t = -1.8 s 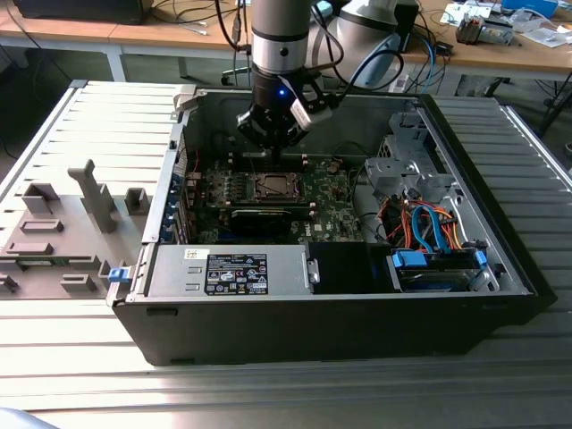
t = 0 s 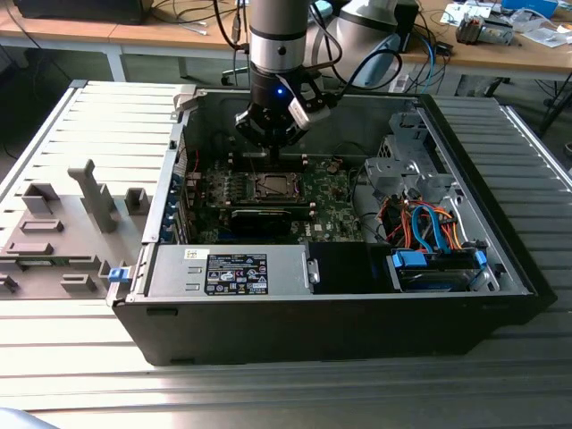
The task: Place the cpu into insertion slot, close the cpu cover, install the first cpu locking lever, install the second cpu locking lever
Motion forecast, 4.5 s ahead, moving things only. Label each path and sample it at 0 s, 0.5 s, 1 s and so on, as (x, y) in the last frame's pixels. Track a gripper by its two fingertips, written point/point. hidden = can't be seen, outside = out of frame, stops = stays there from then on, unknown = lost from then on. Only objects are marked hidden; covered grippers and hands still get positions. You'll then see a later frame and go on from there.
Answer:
metal cpu locking lever: (252, 166) (252, 166) (252, 166) (252, 166) (252, 166) (252, 166) (253, 166) (259, 166) (265, 166) (270, 165)
gripper: (274, 163)/(274, 163) (271, 163)/(271, 163) (261, 162)/(261, 162) (251, 161)/(251, 161) (243, 159)/(243, 159) (239, 155)/(239, 155) (240, 155)/(239, 155) (240, 152)/(240, 152) (255, 152)/(255, 152) (261, 152)/(261, 152)

